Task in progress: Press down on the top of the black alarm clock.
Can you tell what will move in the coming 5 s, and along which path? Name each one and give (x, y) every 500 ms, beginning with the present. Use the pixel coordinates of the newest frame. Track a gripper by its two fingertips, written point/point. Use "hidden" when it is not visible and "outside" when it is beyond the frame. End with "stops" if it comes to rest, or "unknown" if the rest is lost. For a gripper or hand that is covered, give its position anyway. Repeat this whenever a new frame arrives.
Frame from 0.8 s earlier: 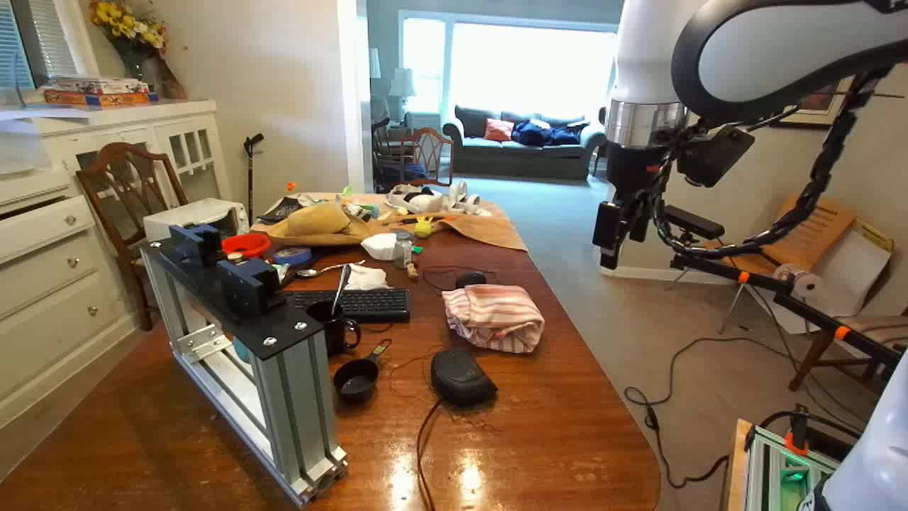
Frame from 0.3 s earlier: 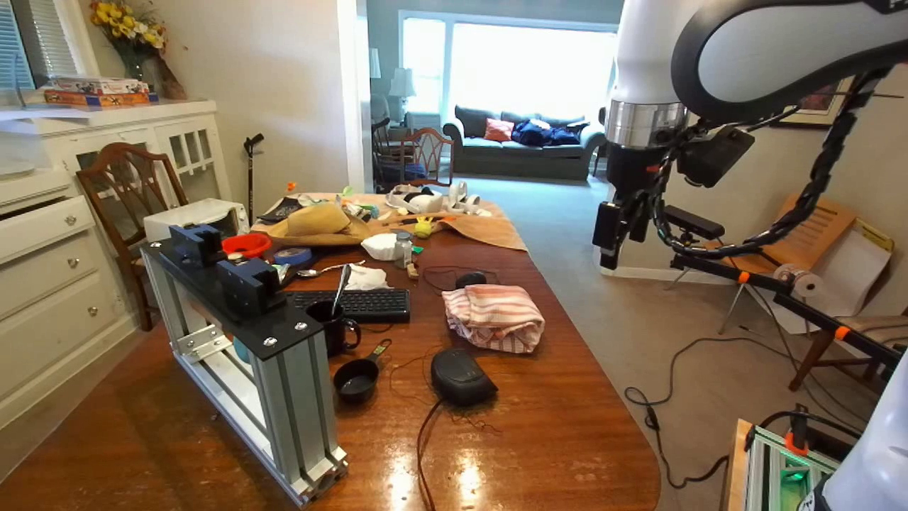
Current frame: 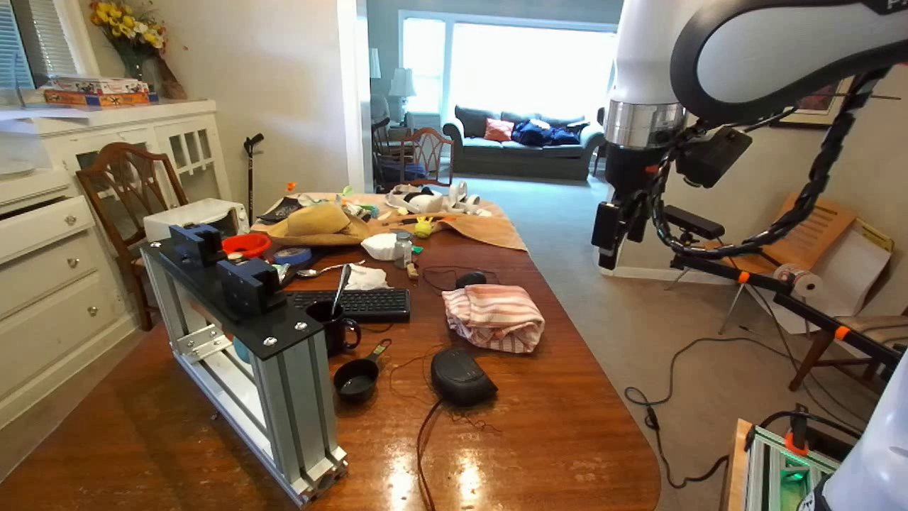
gripper: (634, 240)/(608, 266) (576, 251)/(568, 275) (524, 290)/(530, 314) (496, 312)/(500, 325) (492, 325)/(492, 325) (491, 325)/(491, 325) (488, 333)/(488, 333) (485, 346)/(485, 346) (480, 356)/(480, 356) stops

